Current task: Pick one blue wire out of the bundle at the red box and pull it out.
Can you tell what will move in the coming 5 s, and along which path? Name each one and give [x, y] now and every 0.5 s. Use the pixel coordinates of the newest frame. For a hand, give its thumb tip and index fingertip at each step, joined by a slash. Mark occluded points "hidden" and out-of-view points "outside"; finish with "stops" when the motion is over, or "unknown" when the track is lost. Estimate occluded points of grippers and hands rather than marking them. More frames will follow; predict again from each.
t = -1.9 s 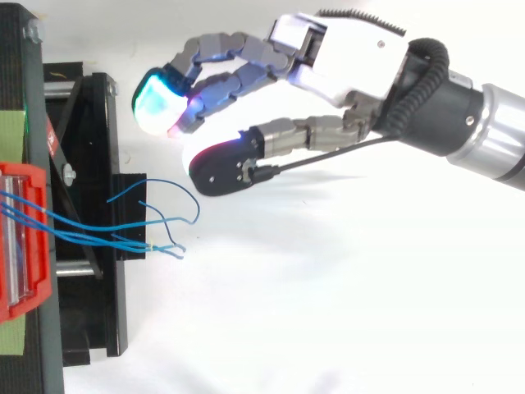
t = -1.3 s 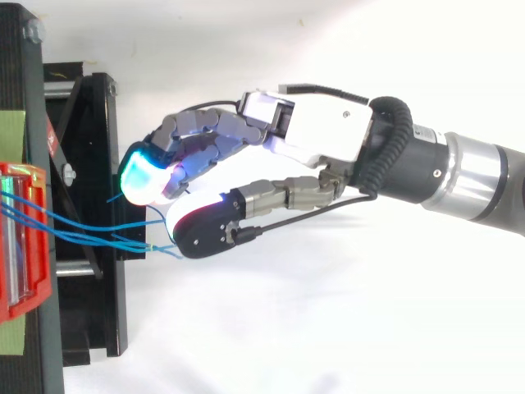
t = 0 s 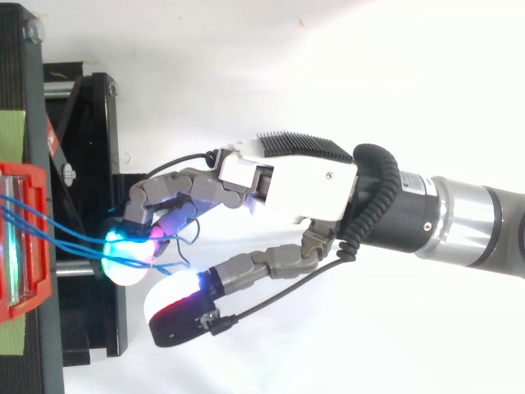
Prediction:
single blue wire: [108, 233] [110, 231] [111, 228] [112, 227] [112, 227] [112, 228] [115, 229] [126, 230] [134, 232] [137, 231] [139, 230]
pair of blue wires: [103, 250] [104, 245] [102, 247] [100, 248] [99, 248] [99, 251] [98, 254] [104, 254] [113, 254] [117, 254] [121, 255]
robot hand with glowing fingertips: [152, 315]/[126, 277] [152, 304]/[130, 266] [157, 290]/[138, 253] [157, 277]/[137, 249] [152, 267]/[136, 255] [146, 265]/[133, 263] [143, 271]/[129, 270] [152, 272]/[141, 271] [168, 287]/[160, 273] [169, 285]/[168, 272] [182, 305]/[176, 273]

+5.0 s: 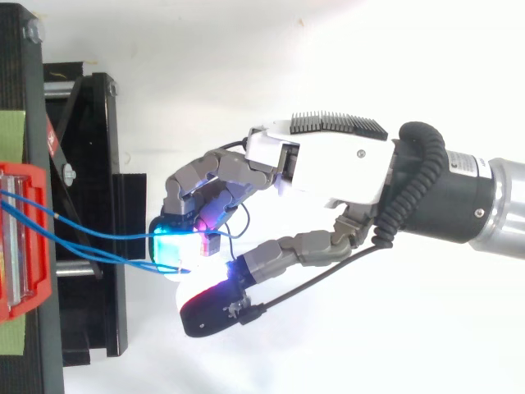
single blue wire: [139, 230] [141, 229] [142, 227] [144, 225] [146, 224] [158, 215] [159, 184] [155, 162] [152, 162] [150, 166] [158, 171]
pair of blue wires: [121, 255] [121, 255] [123, 261] [122, 260] [122, 266] [121, 263] [117, 256] [112, 254] stops
robot hand with glowing fingertips: [182, 305]/[176, 273] [168, 273]/[180, 269] [179, 292]/[179, 270] [174, 280]/[183, 265] [193, 299]/[188, 268] [193, 281]/[196, 256] [192, 235]/[201, 212] [184, 202]/[192, 171] [178, 192]/[187, 156] [181, 187]/[191, 151] [192, 190]/[203, 157]

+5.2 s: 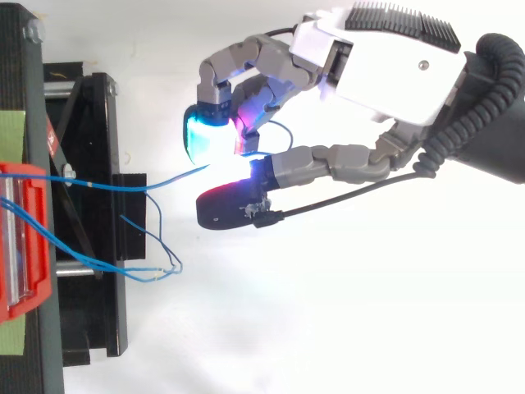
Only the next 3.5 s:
single blue wire: [164, 172] [168, 177] [184, 178] [188, 183] [188, 190] stops
robot hand with glowing fingertips: [199, 194]/[209, 163] [202, 191]/[215, 169] [219, 192]/[233, 172] [224, 201]/[238, 180] [226, 211]/[240, 189] [227, 218]/[240, 194] stops

